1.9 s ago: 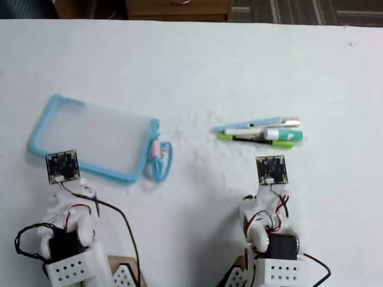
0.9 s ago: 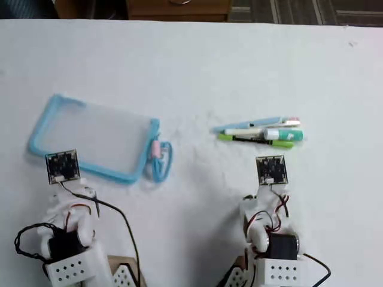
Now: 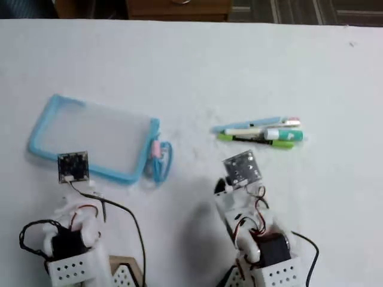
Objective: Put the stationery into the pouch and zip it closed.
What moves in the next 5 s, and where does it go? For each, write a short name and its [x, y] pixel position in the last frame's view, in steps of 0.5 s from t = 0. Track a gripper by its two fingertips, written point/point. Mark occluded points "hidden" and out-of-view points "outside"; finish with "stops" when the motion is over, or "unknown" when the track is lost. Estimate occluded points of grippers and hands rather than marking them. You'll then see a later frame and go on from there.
left gripper: [72, 202]/[84, 200] [62, 203]/[74, 201] [62, 203]/[74, 201] [62, 203]/[74, 201] [62, 203]/[74, 201] [62, 203]/[74, 201] [62, 203]/[74, 201] [62, 203]/[74, 201] [62, 203]/[74, 201] [62, 203]/[74, 201] [53, 194]/[72, 188]
right gripper: [221, 179]/[236, 173] [191, 159]/[229, 136] [153, 151]/[175, 136] [154, 148]/[174, 136] [156, 145]/[172, 135] [152, 141]/[168, 131] [148, 137]/[165, 127] [136, 127]/[155, 115] [139, 125]/[156, 116] [143, 125]/[152, 120] [140, 110]/[147, 105]

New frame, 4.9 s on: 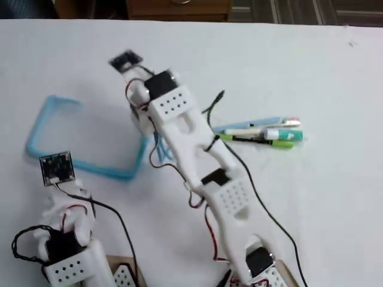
clear pouch with blue zipper: [91, 136] [107, 118] [128, 108] [127, 119] [125, 120] [132, 110] [152, 103] [130, 128] [106, 151] [109, 147] [111, 140]
left gripper: [60, 201]/[74, 197] [25, 167]/[64, 149] outside outside outside [10, 54]/[106, 43] [8, 47]/[76, 37] [0, 59]/[28, 49] [0, 80]/[26, 69] [23, 96]/[60, 84] [49, 102]/[84, 89]
right gripper: [141, 117]/[147, 112] [138, 83]/[145, 77] [134, 74]/[142, 68] [130, 83]/[137, 77] [134, 82]/[141, 76] [142, 72]/[148, 66] [154, 68]/[161, 61] [128, 96]/[134, 89] [107, 124]/[113, 117] [114, 119]/[119, 112] [117, 111]/[123, 105]

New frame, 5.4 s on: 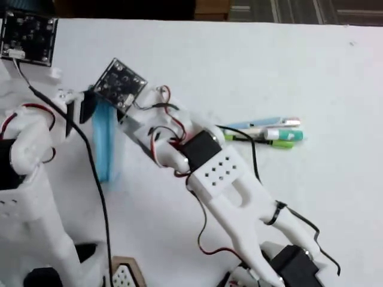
clear pouch with blue zipper: [109, 138] [108, 130] [100, 123] [92, 121] [87, 120] stops
left gripper: [63, 103]/[93, 88] [69, 94]/[98, 82] [72, 89]/[84, 84] [62, 88]/[70, 85] [53, 88]/[60, 85] [53, 88]/[59, 85] [53, 85]/[60, 83] [54, 85]/[61, 82] stops
right gripper: [118, 109]/[124, 103] [118, 109]/[124, 103] [116, 108]/[125, 100] [150, 99]/[163, 88] [160, 97]/[177, 83] [115, 106]/[139, 86] [79, 108]/[109, 77] [73, 107]/[93, 87] [72, 104]/[81, 94] [89, 112]/[95, 105] [135, 135]/[144, 122]

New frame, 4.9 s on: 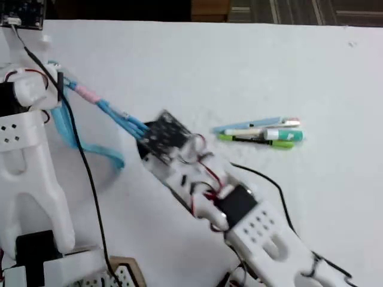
right gripper: [138, 133]/[144, 125] [124, 139]/[143, 111] [86, 129]/[116, 91] [67, 106]/[101, 70] [75, 88]/[102, 59] [74, 85]/[81, 78] [92, 105]/[98, 99] [122, 132]/[128, 125] [130, 139]/[142, 127] [122, 138]/[142, 116] [115, 136]/[142, 106]

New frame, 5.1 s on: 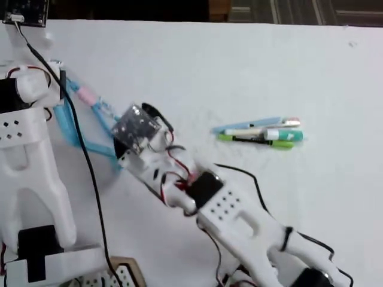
right gripper: [114, 136]/[142, 104] [111, 123]/[138, 95] [107, 109]/[134, 82] [94, 90]/[113, 72] [94, 83]/[104, 74] [100, 88]/[115, 76] [103, 97]/[129, 76] [106, 106]/[144, 75] [97, 99]/[137, 59] [72, 84]/[115, 30] [93, 70]/[119, 37]

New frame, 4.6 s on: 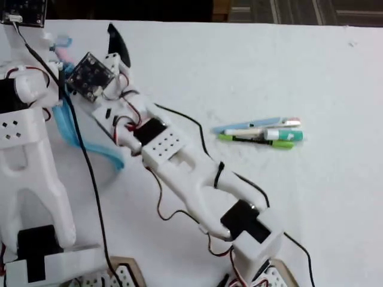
clear pouch with blue zipper: [88, 120] [89, 120] [89, 120] [88, 120] [90, 123] [92, 133] [100, 160] [84, 189] [67, 187] stops
left gripper: [57, 84]/[64, 81] [59, 83]/[65, 80] [58, 83]/[64, 80] [57, 83]/[64, 80] [57, 87]/[64, 84] [52, 104]/[61, 98] [27, 130]/[34, 117] outside outside outside [9, 218]/[25, 209]
right gripper: [67, 81]/[111, 23] [100, 68]/[121, 40] [92, 125]/[123, 90] [82, 155]/[114, 120] [81, 143]/[104, 121] [93, 153]/[107, 132] [93, 193]/[99, 160] [99, 220]/[108, 181] [130, 176]/[153, 137] [107, 191]/[124, 166] [106, 168]/[124, 146]

